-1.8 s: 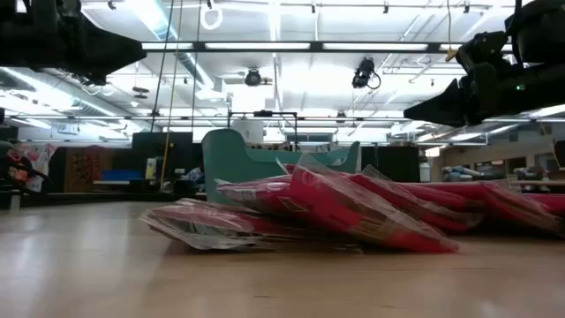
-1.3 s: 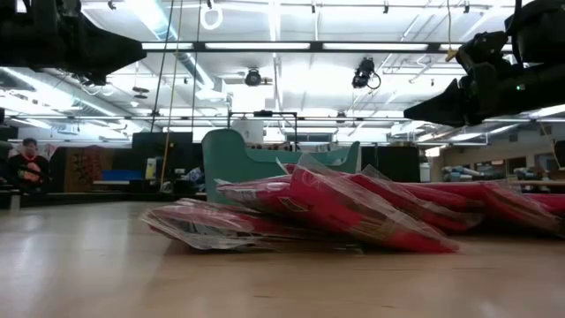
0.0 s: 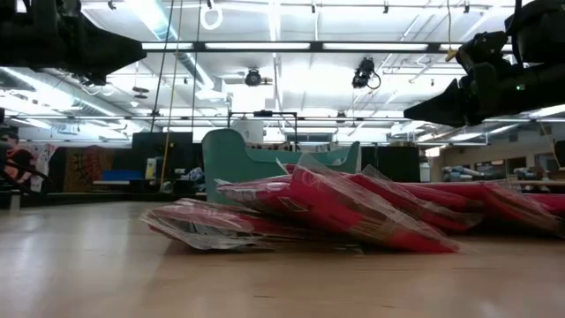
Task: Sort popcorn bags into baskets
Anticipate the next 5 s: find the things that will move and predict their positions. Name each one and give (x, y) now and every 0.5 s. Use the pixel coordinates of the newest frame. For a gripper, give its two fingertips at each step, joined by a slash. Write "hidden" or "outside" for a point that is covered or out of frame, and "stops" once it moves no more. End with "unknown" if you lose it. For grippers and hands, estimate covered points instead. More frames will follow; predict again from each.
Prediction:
red popcorn bag: (349, 205) (349, 205) (349, 205) (349, 205) (349, 205) (349, 205) (349, 205) (349, 205) (349, 205) (346, 208) (332, 196)
red popcorn bag: (243, 226) (243, 226) (243, 226) (243, 226) (243, 226) (243, 226) (243, 226) (243, 226) (242, 227) (235, 228) (223, 225)
robot's left gripper: (145, 55)/(143, 49) (144, 42)/(142, 34) (139, 22)/(136, 10) (142, 25)/(139, 13) (168, 76)/(165, 67) (171, 103)/(165, 94) (185, 123)/(177, 115) (233, 157)/(217, 157) (254, 173)/(228, 197) (262, 181)/(238, 212) (262, 196)/(254, 206)

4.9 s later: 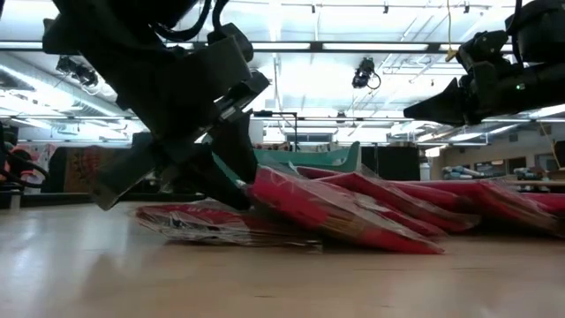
red popcorn bag: (340, 210) (298, 137) (291, 136) (285, 135) (278, 137) hidden hidden hidden hidden hidden hidden
red popcorn bag: (446, 201) (446, 201) (446, 201) (446, 201) (446, 201) (446, 201) (446, 201) (446, 201) (446, 201) (424, 183) (347, 111)
red popcorn bag: (387, 200) (385, 200) (382, 204) (379, 208) (377, 212) (377, 212) (377, 212) (377, 212) (377, 212) (381, 210) (385, 215)
red popcorn bag: (226, 225) (213, 224) stops
robot's left gripper: (267, 192)/(253, 209) (228, 139)/(227, 140) (230, 59)/(230, 59) (250, 111)/(250, 111) (242, 148)/(243, 148) (245, 148)/(251, 151) (300, 119)/(301, 125) (345, 161)/(338, 179) (357, 186)/(345, 204) (353, 171)/(353, 172) (305, 97)/(305, 98)

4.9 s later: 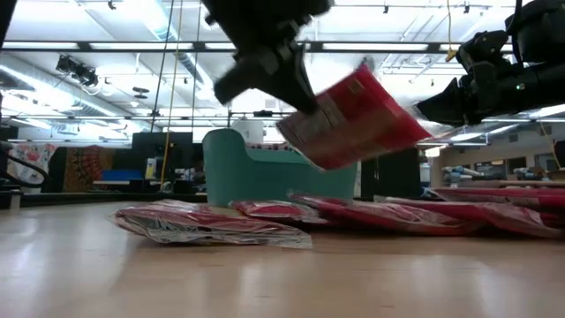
red popcorn bag: (355, 119) (313, 79) (302, 78) hidden hidden hidden hidden hidden hidden hidden hidden
red popcorn bag: (385, 215) (385, 215) (385, 215) (385, 215) (385, 215) (385, 215) (385, 215) (388, 215) (382, 197) (376, 180) (355, 163)
robot's left gripper: (314, 107)/(314, 108) (282, 72)/(282, 73) (276, 64)/(277, 64) (266, 115)/(267, 115) (255, 135)/(261, 139) (289, 110)/(288, 115) (310, 138)/(300, 147) (325, 177)/(302, 200) (335, 199)/(316, 217) (328, 214)/(327, 215) (304, 115)/(304, 115)

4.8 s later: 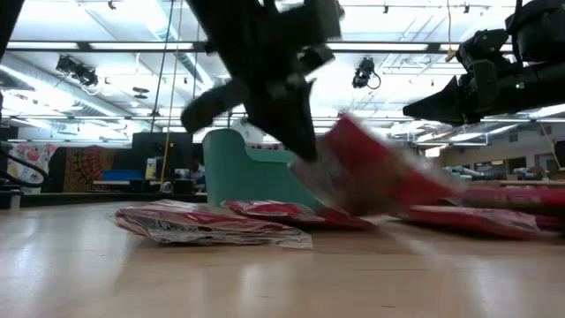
red popcorn bag: (373, 170) (328, 152) (284, 135) hidden hidden hidden hidden hidden hidden hidden hidden
red popcorn bag: (298, 215) (298, 215) (298, 215) (298, 215) (298, 215) (298, 215) (297, 213) (300, 209) (312, 148) (327, 86) (293, 114)
robot's left gripper: (316, 155)/(316, 155) (297, 84)/(297, 84) (255, 126)/(255, 126) (263, 124)/(271, 127) (293, 118)/(287, 120) (274, 166)/(247, 182) (260, 200)/(229, 221) (247, 211)/(246, 212) (265, 144)/(265, 144) (293, 76)/(293, 76) (266, 108)/(266, 108)

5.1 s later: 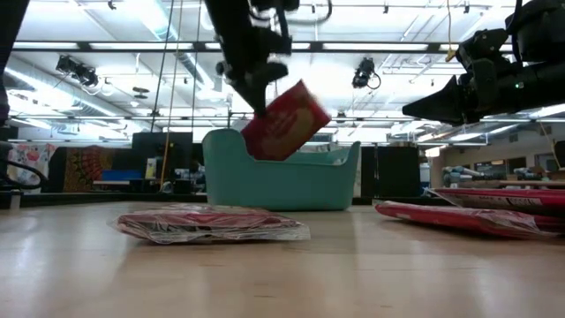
red popcorn bag: (210, 224) (210, 224) (210, 224) (211, 224) (217, 224) (222, 224) (244, 213) (272, 148) (279, 105) (278, 103) (276, 134)
robot's left gripper: (261, 118)/(261, 118) (264, 126)/(269, 128) (285, 122)/(278, 121) (220, 156)/(181, 171) (203, 195)/(156, 218) (202, 216)/(155, 241) (191, 222)/(182, 227) (227, 149)/(224, 151) (250, 105)/(248, 108) (272, 76)/(272, 78) (263, 137)/(264, 138)

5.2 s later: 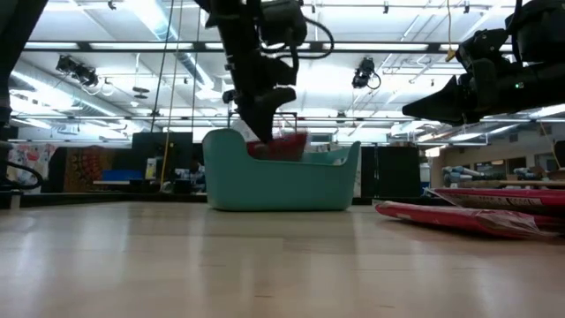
red popcorn bag: (464, 220) (464, 220) (465, 220) (468, 220) (462, 211) (418, 188) (341, 162) (280, 141) hidden hidden hidden
robot's left gripper: (265, 142)/(269, 144) (331, 123)/(329, 127) (396, 156)/(384, 179) (419, 188)/(405, 215) (416, 205)/(414, 209) (355, 129)/(355, 129) (287, 98)/(287, 98) (250, 136)/(250, 136) (248, 137)/(252, 142) (283, 125)/(285, 129) (277, 132)/(276, 135)

